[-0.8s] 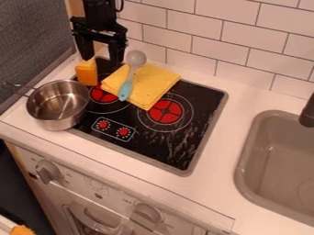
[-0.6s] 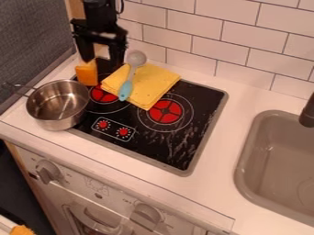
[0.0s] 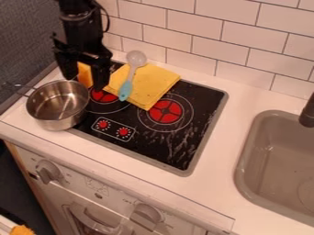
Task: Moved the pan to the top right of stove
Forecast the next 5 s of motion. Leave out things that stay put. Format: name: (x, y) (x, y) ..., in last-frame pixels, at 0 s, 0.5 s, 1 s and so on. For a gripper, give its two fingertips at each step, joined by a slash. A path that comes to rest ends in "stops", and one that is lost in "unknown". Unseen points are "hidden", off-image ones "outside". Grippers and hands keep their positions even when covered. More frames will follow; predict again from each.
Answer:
steel pan: (57, 104) (57, 104) (58, 104) (58, 105) (58, 105) (58, 105) (60, 105) (73, 100) (91, 89) (157, 96) (197, 101)
black robot gripper: (70, 78)/(99, 89) (64, 98)/(90, 113) (71, 109)/(85, 117) (78, 111)/(84, 116) (74, 109)/(88, 116) (72, 112)/(92, 124) (76, 116)/(91, 129) (93, 112)/(101, 120) (116, 104)/(123, 109) (174, 110)/(180, 118) (206, 112)/(216, 125)

